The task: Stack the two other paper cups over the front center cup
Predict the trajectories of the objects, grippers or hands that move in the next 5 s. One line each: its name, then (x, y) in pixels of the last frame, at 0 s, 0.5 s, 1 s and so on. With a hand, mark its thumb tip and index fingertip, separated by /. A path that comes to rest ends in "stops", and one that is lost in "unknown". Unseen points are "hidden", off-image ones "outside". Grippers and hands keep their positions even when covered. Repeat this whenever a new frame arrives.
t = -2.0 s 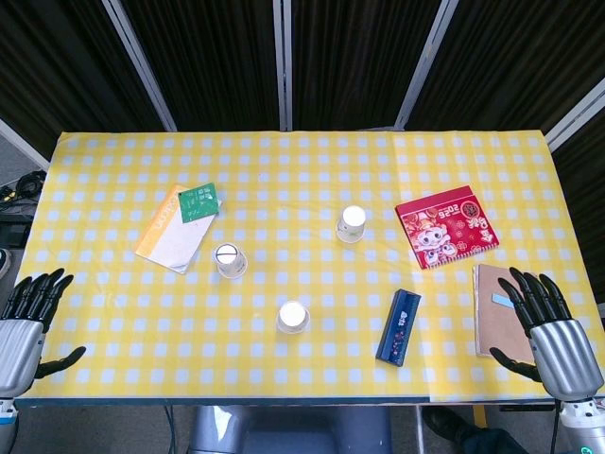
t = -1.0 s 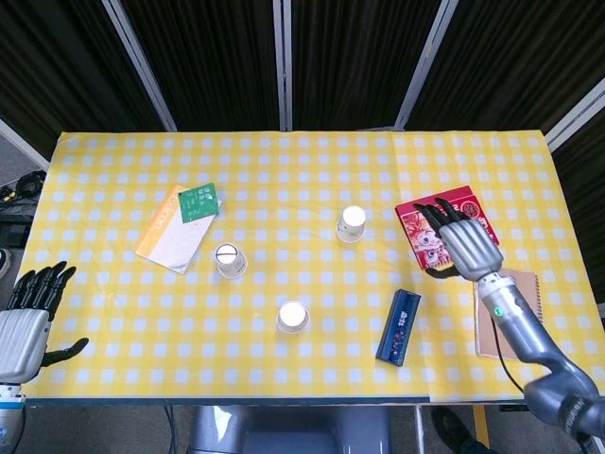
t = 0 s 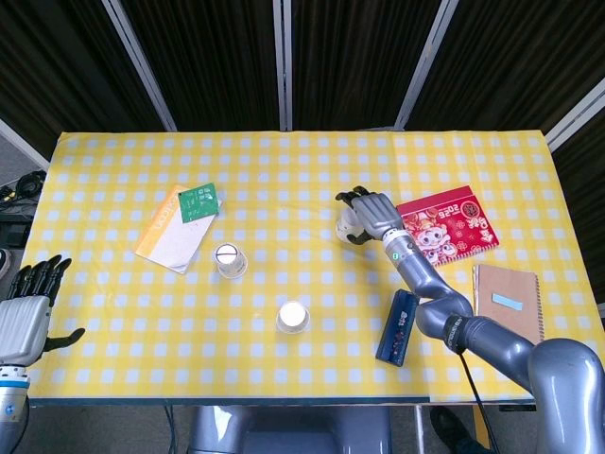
white paper cup: (351, 224) (350, 225) (341, 235) (325, 286) (301, 315) (293, 316) stops
left robot hand: (84, 329)/(71, 259) (86, 329)/(73, 259) (90, 334)/(79, 263) (99, 343)/(93, 271) (97, 344)/(90, 271) (95, 343)/(89, 270) (95, 344)/(89, 270) (96, 343)/(89, 271) (95, 340)/(88, 269) (106, 325)/(97, 254) (174, 284)/(190, 219)
right robot hand: (348, 236)/(337, 199) (348, 231)/(341, 204) (341, 243)/(331, 216) (330, 299)/(309, 271) (307, 330)/(282, 304) (298, 325)/(273, 301) (295, 325)/(270, 300) (302, 327)/(272, 295) (321, 326)/(278, 279) (413, 319)/(384, 258) (451, 328)/(447, 263)

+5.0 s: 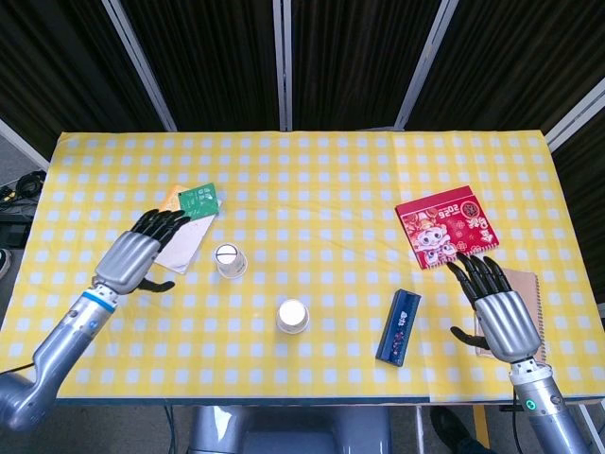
white paper cup with black line: (230, 260) (230, 260) (230, 260) (231, 258) (251, 261) (280, 300) (288, 311) (290, 315) stops
left robot hand: (174, 284)/(190, 219) (220, 270)/(244, 228) (227, 270)/(244, 238) (228, 268)/(237, 246) (248, 272)/(256, 248) (272, 311)/(288, 288) (281, 322)/(299, 300) (284, 325)/(301, 305) (283, 329)/(304, 307) (273, 310)/(312, 265) (194, 277)/(207, 211)
right robot hand: (451, 328)/(447, 263) (456, 321)/(454, 255) (453, 322)/(452, 255) (456, 320)/(457, 253) (456, 321)/(457, 254) (458, 319)/(460, 253) (461, 318)/(465, 251) stops

